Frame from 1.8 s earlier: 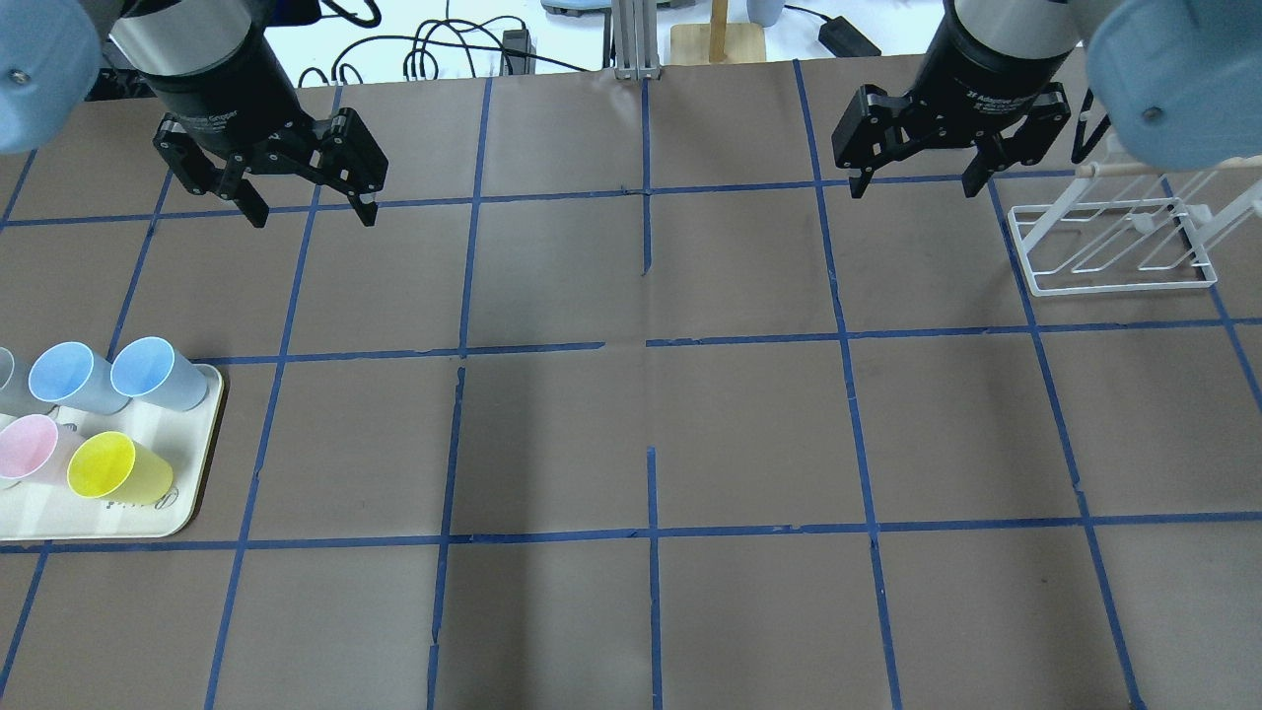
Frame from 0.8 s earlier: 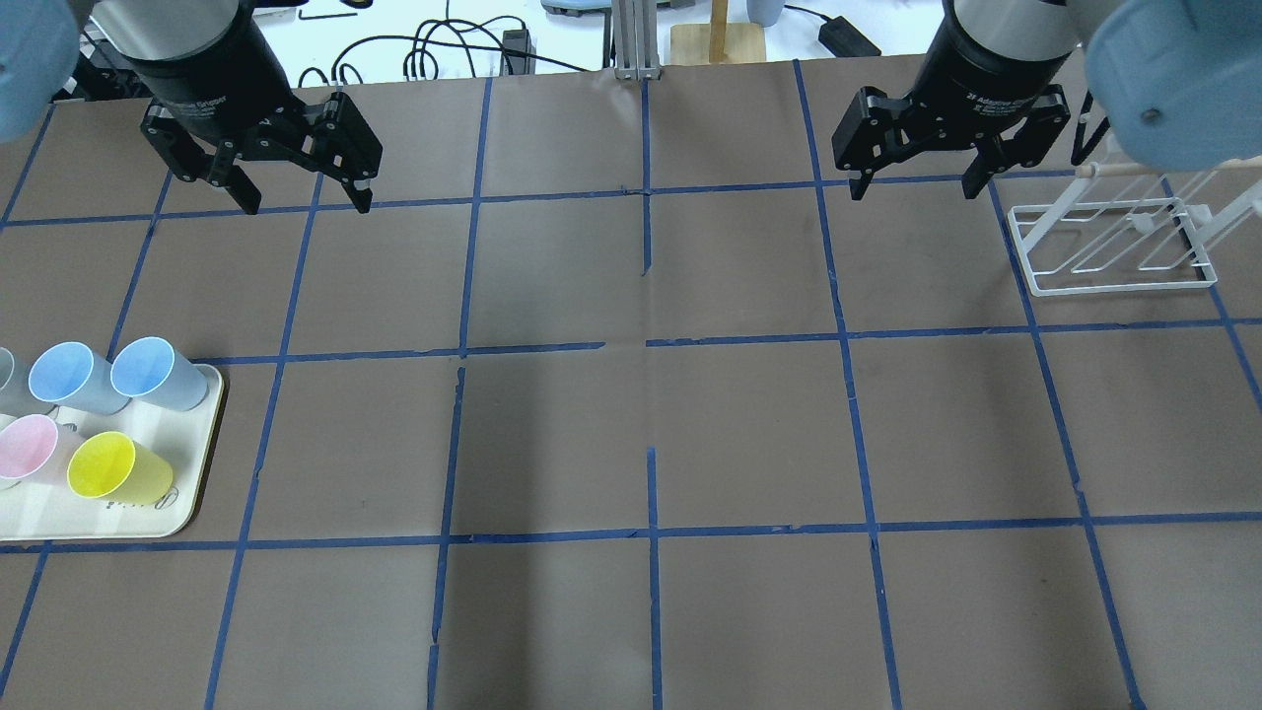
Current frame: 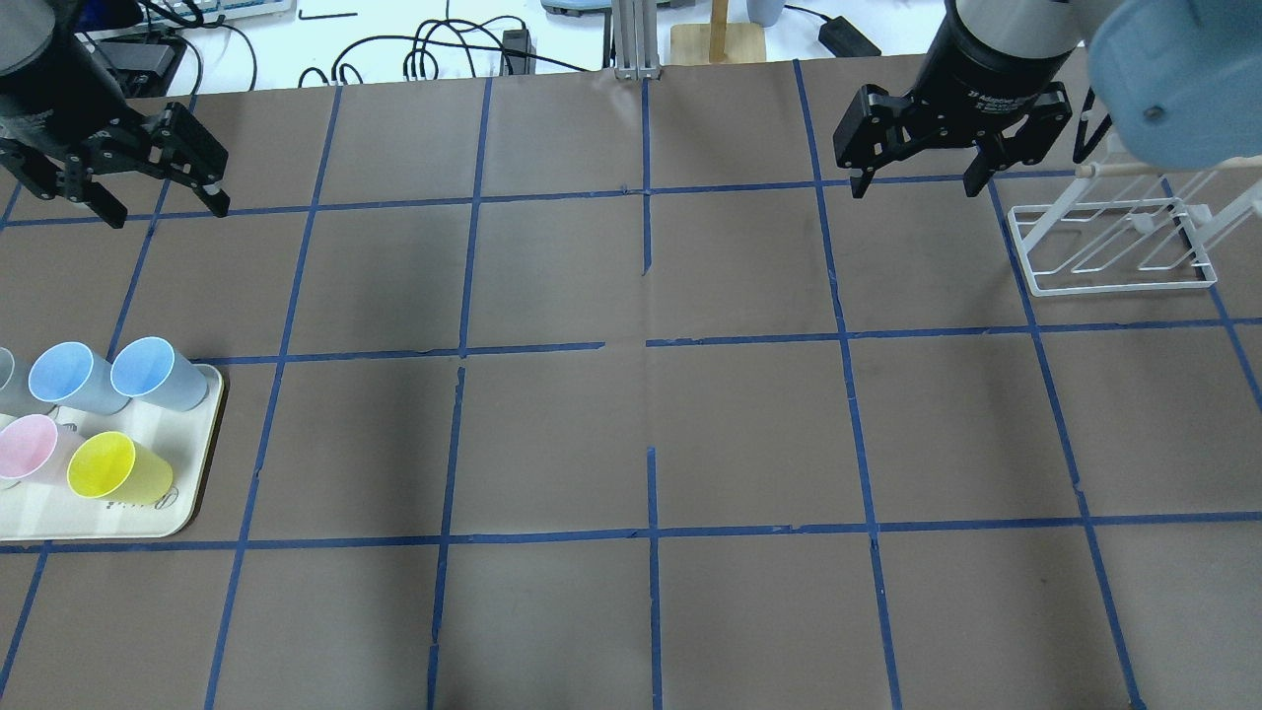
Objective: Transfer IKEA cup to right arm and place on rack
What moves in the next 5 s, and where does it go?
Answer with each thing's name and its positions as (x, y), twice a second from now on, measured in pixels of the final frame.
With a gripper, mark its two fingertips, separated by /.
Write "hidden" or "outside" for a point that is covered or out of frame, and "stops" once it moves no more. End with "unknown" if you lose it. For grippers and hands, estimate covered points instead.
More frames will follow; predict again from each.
light blue cup: (160, 373) (160, 373) (160, 373) (160, 373) (160, 373) (160, 373) (160, 373) (160, 373) (177, 352) (220, 299) (262, 247)
robot's left gripper: (125, 221)/(221, 210) (48, 248)/(136, 240) (14, 266)/(88, 274) (37, 302)/(97, 324) (68, 319)/(117, 347) (90, 329)/(135, 356) (103, 334)/(144, 359) (115, 348)/(147, 369) (132, 364)/(137, 367) (128, 355)/(129, 356) (184, 272)/(185, 272)

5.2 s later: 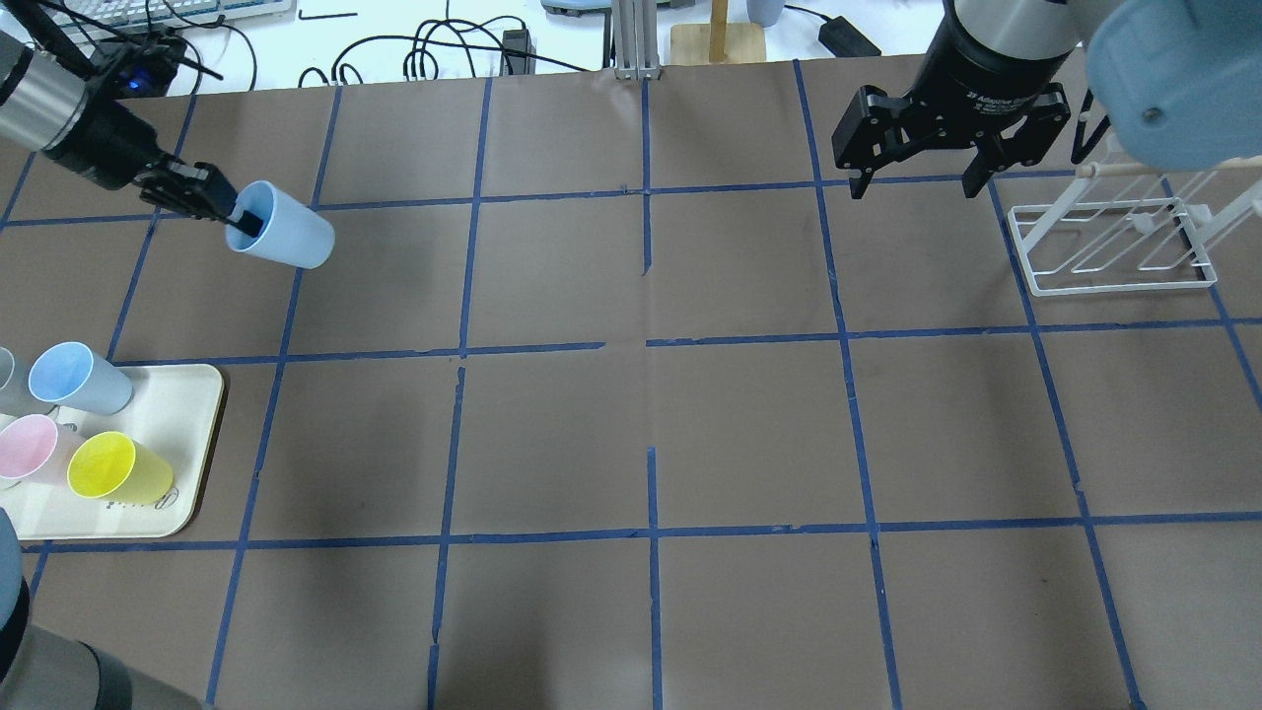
light blue cup: (280, 225) (464, 147) (565, 106) (601, 106) (636, 105) (672, 105) (692, 90) (721, 83) (730, 96) stops
robot's left gripper: (257, 231)/(258, 231) (448, 168)/(449, 167) (549, 145)/(550, 143) (612, 157)/(612, 155) (632, 160)/(633, 157) (659, 153)/(659, 150) (682, 141)/(682, 138) (709, 134)/(709, 131) (719, 146)/(719, 143) stops
robot's right gripper: (860, 189)/(964, 189) (861, 189)/(964, 189) (862, 188)/(965, 188) (865, 170)/(965, 185) (884, 127)/(967, 179) (878, 7)/(927, 96) (851, 6)/(885, 116) (825, 21)/(841, 133) outside/(819, 102) (806, 22)/(807, 127) (772, 51)/(778, 154)

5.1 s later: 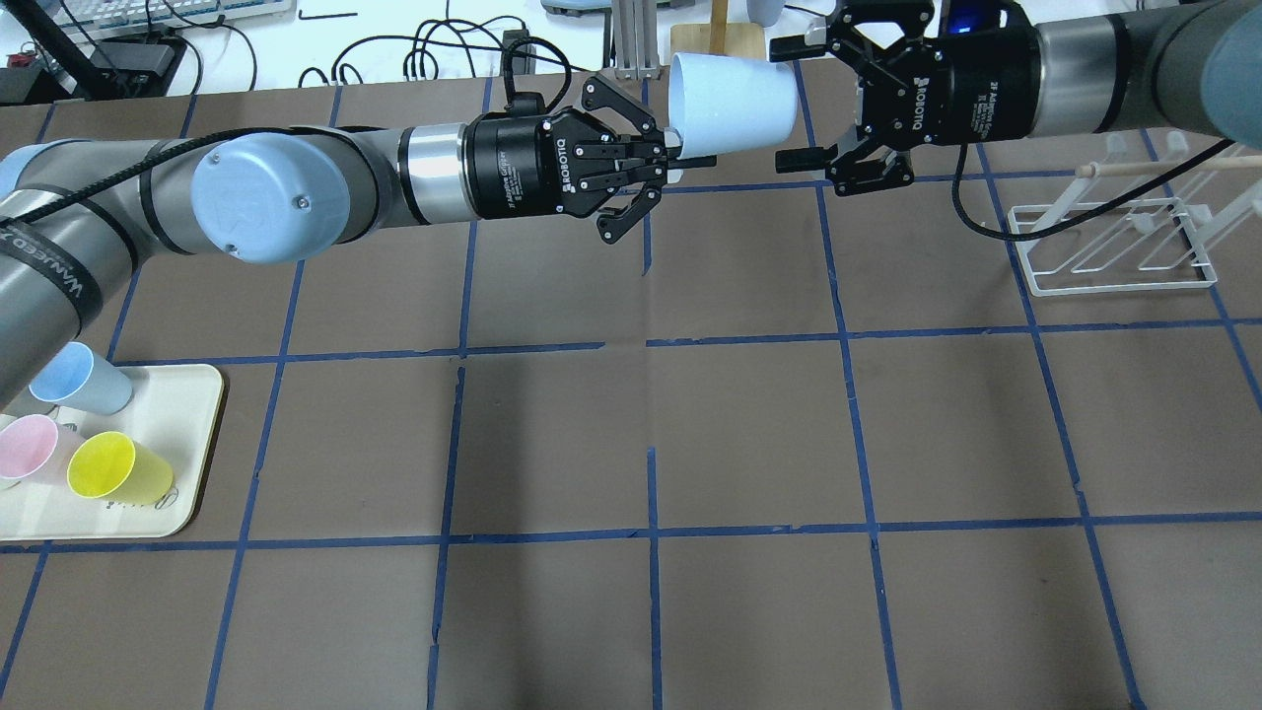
light blue cup: (730, 105) (730, 106) (730, 106) (731, 104) (733, 102) (781, 121) (907, 153) (1094, 167) (1174, 142) (1183, 173) (1169, 198)
robot's left gripper: (718, 154)/(718, 151) (718, 155)/(718, 152) (718, 154)/(718, 151) (718, 157)/(717, 151) (702, 200)/(698, 100) (652, 220)/(652, 110) (520, 243)/(537, 144) (341, 271)/(402, 203) (250, 279)/(348, 253) (285, 301)/(390, 286) (315, 279)/(413, 269)
robot's right gripper: (768, 54)/(774, 156) (757, 55)/(764, 153) (753, 64)/(758, 137) (760, 58)/(765, 132) (762, 57)/(767, 130) (793, 44)/(802, 116) (908, 135)/(950, 167) (1084, 141)/(1151, 135) (1163, 114)/(1236, 99) (1171, 151)/(1241, 140) (1158, 178)/(1225, 169)

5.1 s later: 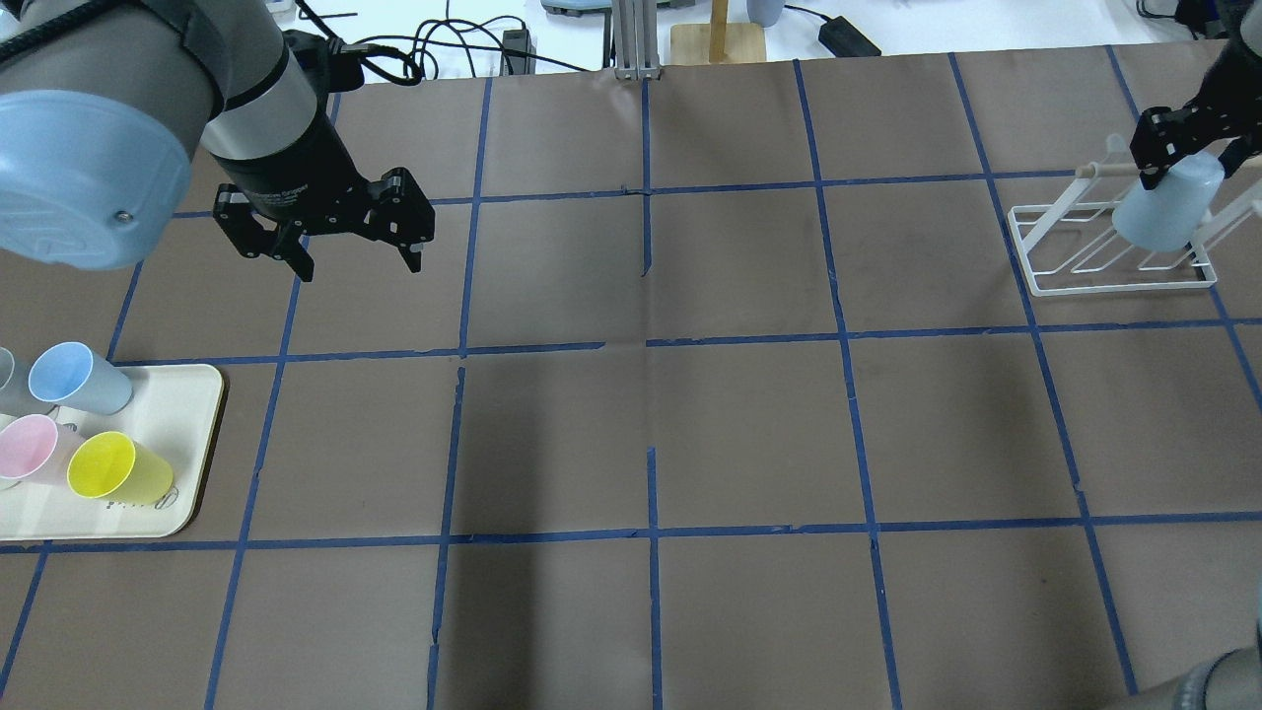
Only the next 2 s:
light blue cup: (1167, 201) (1143, 216) (1124, 234) stops
robot's left gripper: (314, 274)/(412, 266) (280, 260)/(376, 257) (277, 264)/(374, 261) stops
robot's right gripper: (1156, 179)/(1223, 170) (1144, 176)/(1211, 167) (1132, 160)/(1226, 147) (1146, 120)/(1252, 102) (993, 110)/(1104, 99)

